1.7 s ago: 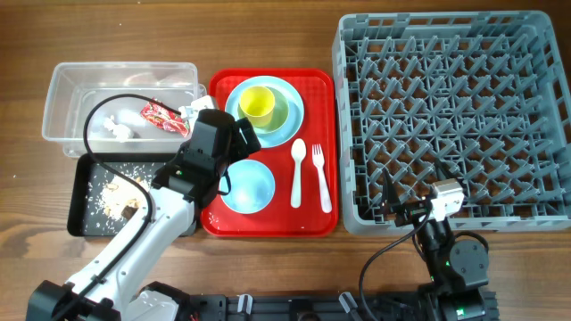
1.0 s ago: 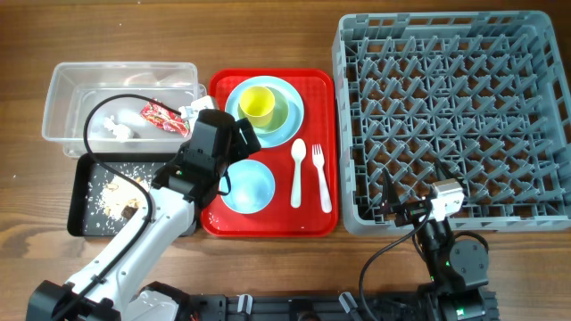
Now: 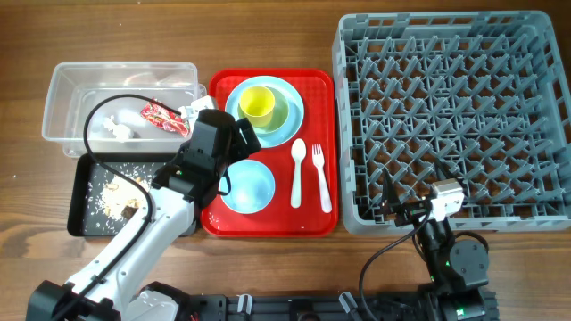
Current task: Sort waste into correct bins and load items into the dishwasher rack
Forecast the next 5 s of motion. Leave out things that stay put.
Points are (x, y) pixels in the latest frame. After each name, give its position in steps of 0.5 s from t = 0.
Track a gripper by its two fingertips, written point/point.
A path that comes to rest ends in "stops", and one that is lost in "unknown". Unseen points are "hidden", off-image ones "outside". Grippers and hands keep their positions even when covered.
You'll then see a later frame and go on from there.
robot's right gripper: (385, 171)/(433, 160) (385, 171)/(433, 160) (385, 171)/(433, 160) (385, 171)/(433, 160) (386, 171)/(428, 165) (360, 104)/(393, 102) (295, 150)/(308, 149) (284, 169)/(299, 169) (288, 166)/(302, 167) (293, 172)/(306, 173) (295, 171)/(296, 171)

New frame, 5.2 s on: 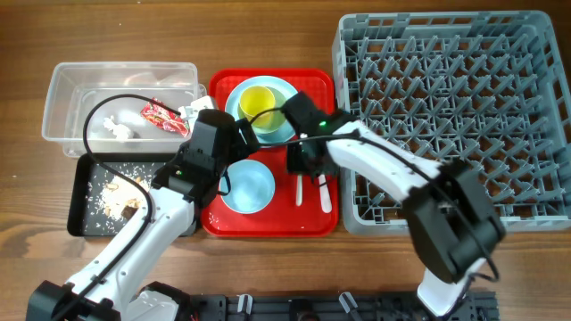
white plastic spoon: (299, 170) (361, 118) (365, 108) (369, 98) hidden hidden hidden hidden hidden hidden hidden
clear plastic bin: (121, 105) (121, 105) (121, 105) (121, 105) (121, 105) (121, 105) (121, 105) (114, 103) (109, 102) stops
robot's left gripper: (209, 140)/(249, 126) (209, 140)/(249, 126) (209, 140)/(249, 126) (209, 140)/(249, 126) (209, 140)/(249, 126) (209, 140)/(249, 126) (209, 140)/(249, 126) (146, 141)/(178, 113) (67, 175)/(86, 134) stops
robot's right gripper: (299, 166)/(300, 166) (362, 115)/(363, 115) (387, 117)/(391, 117) (365, 123)/(382, 121) (312, 126)/(333, 126) (291, 140)/(330, 135) stops

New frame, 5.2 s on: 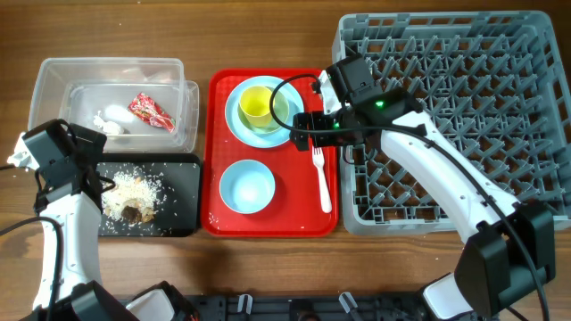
white plastic fork: (322, 177) (322, 177) (322, 177) (321, 178) (319, 178) (320, 173) (337, 131) (393, 109) (387, 121) (386, 126) (386, 128)
robot's right gripper: (292, 138)/(331, 133) (291, 124)/(319, 127) (293, 160)/(313, 157) (313, 181)/(331, 178) (312, 180)/(322, 179) (312, 176)/(314, 175) (325, 123)/(327, 122) (398, 104)/(401, 104) (384, 120)/(387, 119) (378, 120)/(392, 119) (342, 108)/(364, 103)

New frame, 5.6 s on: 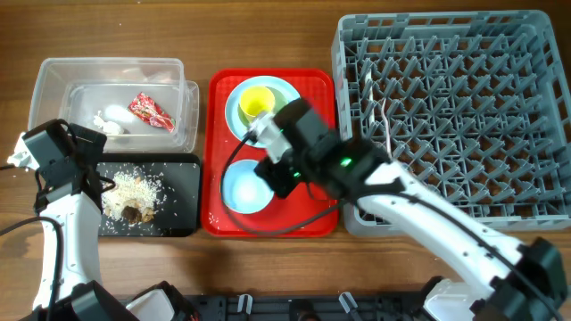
light blue bowl: (247, 186) (251, 185) (255, 184) (258, 183) (258, 183) hidden (261, 178) hidden hidden (374, 31) (386, 37)
robot's right gripper: (256, 172)/(261, 167) (256, 187)/(257, 185) (277, 170)/(278, 169) (250, 171)/(257, 164) (240, 193)/(252, 180) (234, 203)/(246, 188) (240, 209)/(245, 202) (238, 204)/(238, 203) (294, 107)/(295, 107) (395, 23)/(395, 23) (391, 44)/(391, 44)

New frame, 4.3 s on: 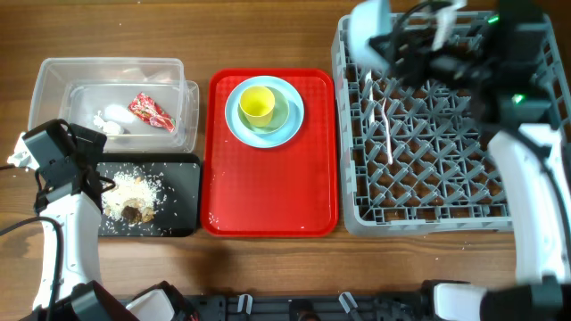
light blue bowl: (369, 32) (382, 30) (392, 47) (400, 49) (399, 54) (398, 56) hidden (398, 56) stops
yellow cup: (257, 105) (257, 105) (257, 105) (257, 105) (257, 105) (257, 105) (257, 105) (257, 105) (260, 110) (260, 95) (287, 72)
robot's right gripper: (370, 41)/(370, 41) (391, 36)/(391, 36) (406, 45)/(406, 45) (438, 44)/(435, 46) (453, 26)/(452, 26) outside/(401, 4) (277, 37)/(293, 29) (237, 92)/(245, 83) (241, 114)/(246, 109) (245, 114)/(246, 114) (287, 48)/(287, 47)

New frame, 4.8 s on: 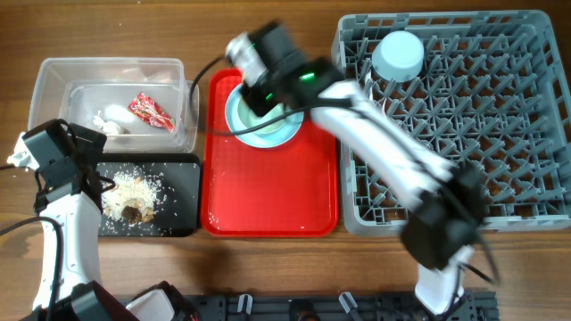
yellow cup: (260, 86) (328, 50) (358, 78) (368, 95) (375, 94) (385, 87) (396, 96) (399, 100) stops
robot's right gripper: (249, 88)/(249, 87) (337, 47)/(337, 47) (369, 82)/(369, 82) (386, 94)/(386, 94) (385, 90)/(385, 90) (398, 93)/(398, 93) (412, 99)/(412, 100) (436, 94)/(439, 96) (328, 102)/(343, 93) (268, 139)/(282, 124) (243, 115)/(257, 100)

